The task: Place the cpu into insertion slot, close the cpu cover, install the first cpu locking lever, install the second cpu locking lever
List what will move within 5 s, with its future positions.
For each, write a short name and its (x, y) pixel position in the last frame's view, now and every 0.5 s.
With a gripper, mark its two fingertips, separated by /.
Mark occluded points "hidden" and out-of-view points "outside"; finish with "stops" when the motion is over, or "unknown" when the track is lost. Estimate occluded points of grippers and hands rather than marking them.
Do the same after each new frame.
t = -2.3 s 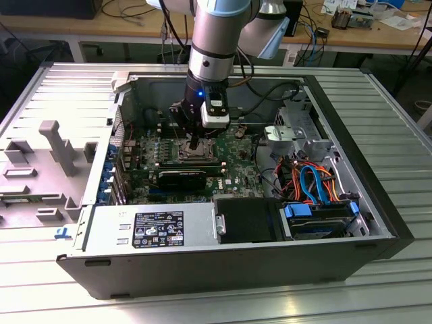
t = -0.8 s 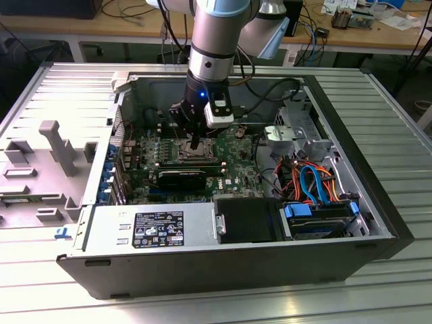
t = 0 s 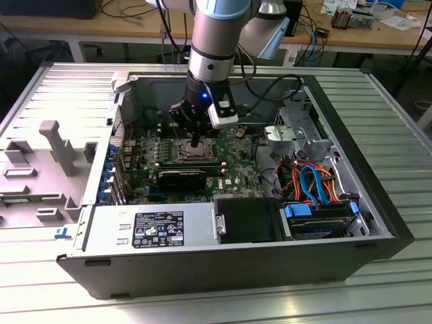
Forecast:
gripper: (195, 144)/(195, 144) (195, 144)/(195, 144) (196, 145)/(195, 145) (196, 145)/(195, 145) (196, 145)/(195, 145) (196, 145)/(196, 145) (196, 145)/(196, 145) (201, 146)/(201, 146) (204, 146)/(204, 146) stops

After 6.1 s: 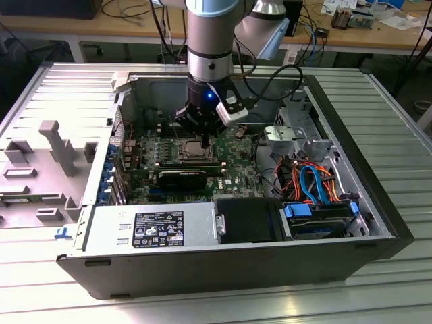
gripper: (205, 145)/(205, 145) (204, 142)/(203, 142) (197, 142)/(197, 142) (194, 142)/(194, 142) (189, 142)/(188, 142) (184, 142)/(183, 142) (180, 142)/(179, 142) (174, 141)/(174, 141) (169, 138)/(169, 138) (168, 135)/(168, 135) (167, 131)/(167, 131)

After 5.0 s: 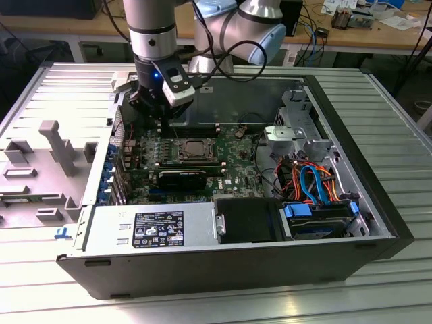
thin metal CPU locking lever: (174, 130) (174, 130) (174, 130) (174, 130) (174, 130) (175, 129) (176, 129) (182, 130) (188, 132) stops
gripper: (167, 131)/(167, 131) (166, 127)/(166, 127) (166, 124)/(165, 124) (166, 121)/(165, 121) (166, 120)/(166, 120) (166, 120)/(166, 120) (170, 120)/(170, 120) (175, 120)/(175, 120) (180, 120)/(179, 120) (183, 120)/(182, 120) (184, 122)/(184, 122)

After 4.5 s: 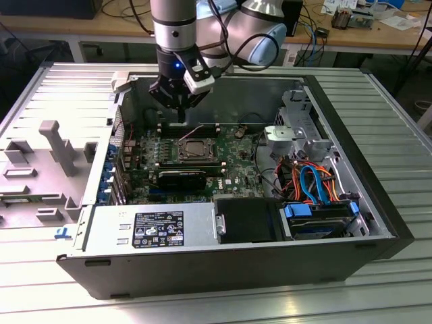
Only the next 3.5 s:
gripper: (183, 120)/(182, 120) (184, 122)/(184, 122) (185, 129)/(185, 129) (185, 132)/(185, 132) (185, 133)/(185, 133) (185, 135)/(185, 135) (187, 137)/(187, 137) (191, 138)/(190, 138)

